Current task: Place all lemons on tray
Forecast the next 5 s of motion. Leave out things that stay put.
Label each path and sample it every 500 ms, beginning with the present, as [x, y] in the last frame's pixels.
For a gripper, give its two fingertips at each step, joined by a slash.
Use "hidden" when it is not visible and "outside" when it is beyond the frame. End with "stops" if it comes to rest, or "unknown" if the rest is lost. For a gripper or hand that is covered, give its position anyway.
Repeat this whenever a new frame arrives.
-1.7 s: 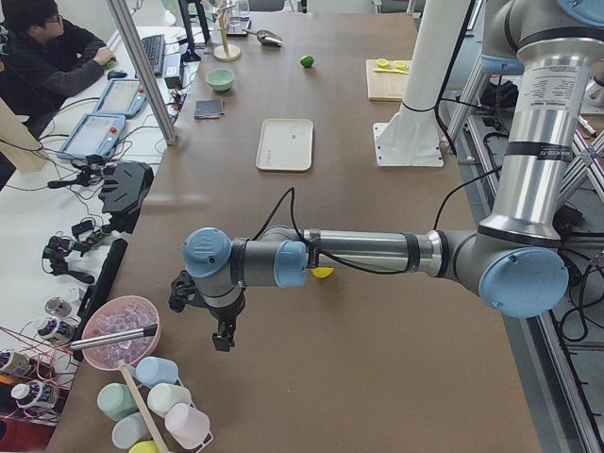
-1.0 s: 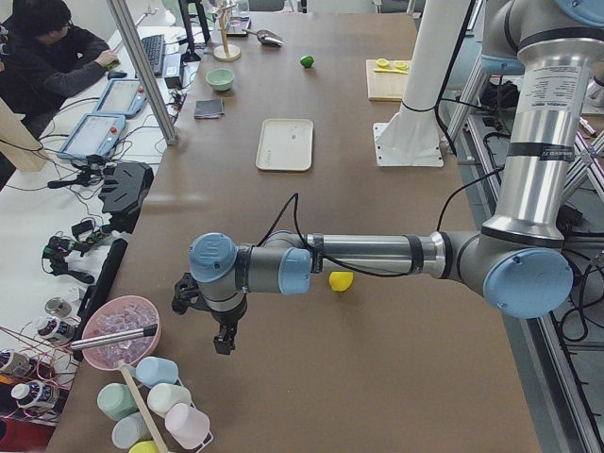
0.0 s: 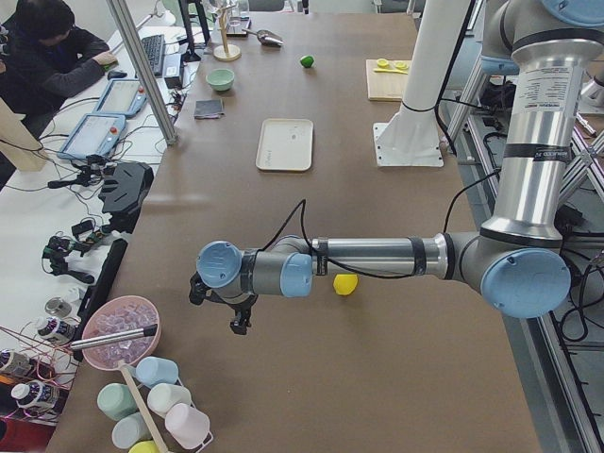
robot's left gripper: [248, 325]/[256, 292] [286, 324]/[284, 291] [320, 308]/[305, 281] [332, 306]/[312, 282] [323, 287]/[314, 261] [313, 272]/[321, 245] [326, 283]/[342, 259] [329, 280]/[351, 262] [325, 285]/[350, 272] [325, 287]/[350, 274] [329, 287]/[353, 275]

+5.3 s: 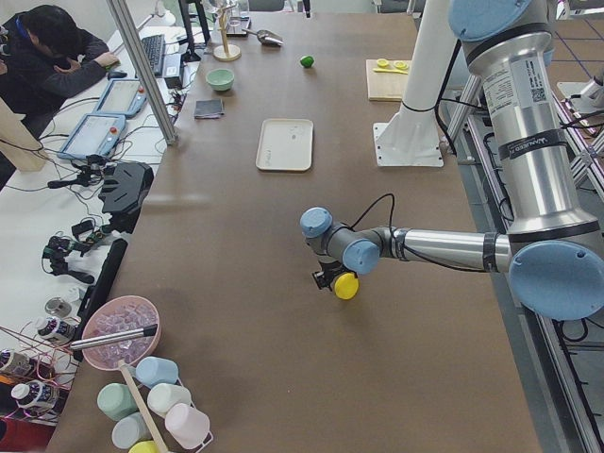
yellow lemon: [345, 286] [346, 289] [345, 270] [327, 235] [304, 196] [287, 166] [284, 162] [280, 158] [277, 155] hidden hidden
robot's left gripper: [331, 290]/[355, 278] [334, 292]/[354, 281] [338, 277]/[355, 264] [311, 240]/[326, 226] [292, 197]/[303, 181] [278, 175]/[283, 158] [277, 162]/[277, 146] [278, 152]/[275, 136] [278, 153]/[273, 133] [257, 163]/[250, 142] [238, 206]/[237, 182]

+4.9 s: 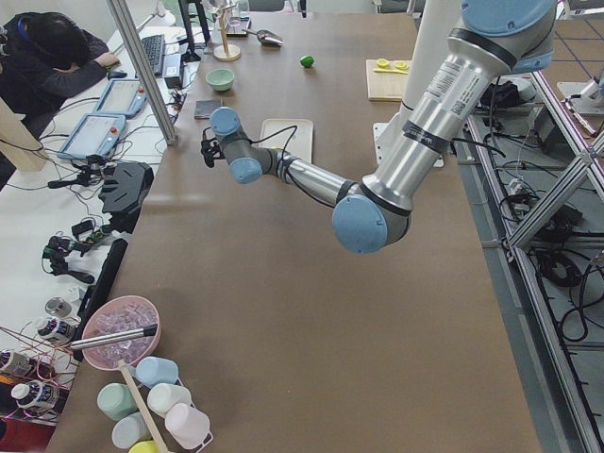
green lemon: [307, 61] [307, 61] [307, 61] [307, 61] [307, 61] [307, 61] [302, 69] [290, 87] [279, 105] [278, 116] [277, 120]
robot's left gripper: [240, 192]/[237, 169] [237, 245]/[242, 220] [235, 262]/[243, 237] stops
robot's right gripper: [303, 19]/[303, 14] [303, 29]/[303, 22] [302, 46]/[300, 39] [303, 61]/[299, 53] [307, 65]/[302, 57] [311, 69]/[307, 63] [304, 71]/[302, 66] [293, 89]/[292, 83] [280, 113]/[280, 106] [279, 126]/[281, 119] [276, 129]/[279, 117]

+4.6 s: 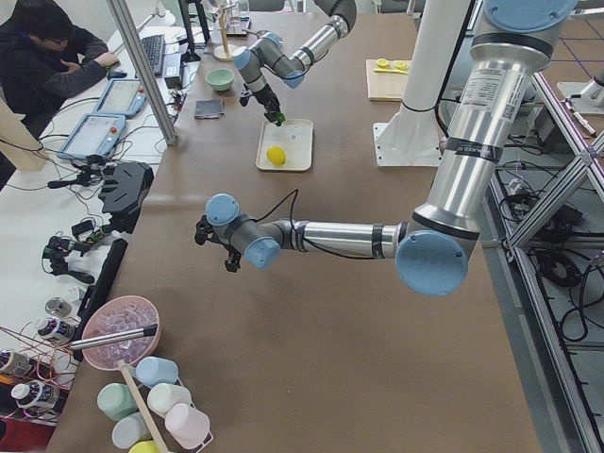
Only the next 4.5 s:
robot's left gripper: [237, 266]/[245, 242] [237, 266]/[245, 241] [232, 267]/[239, 241] [240, 292]/[247, 264] [256, 300]/[259, 270] [262, 300]/[265, 269] [261, 300]/[264, 269] [259, 298]/[263, 267] [254, 292]/[258, 262] [248, 286]/[253, 256]
robot's right gripper: [279, 127]/[281, 119] [275, 128]/[278, 116] [264, 111]/[267, 101] [268, 77]/[269, 69] [287, 47]/[285, 39] [302, 25]/[301, 18] [301, 19]/[302, 12] [298, 19]/[300, 12] stops

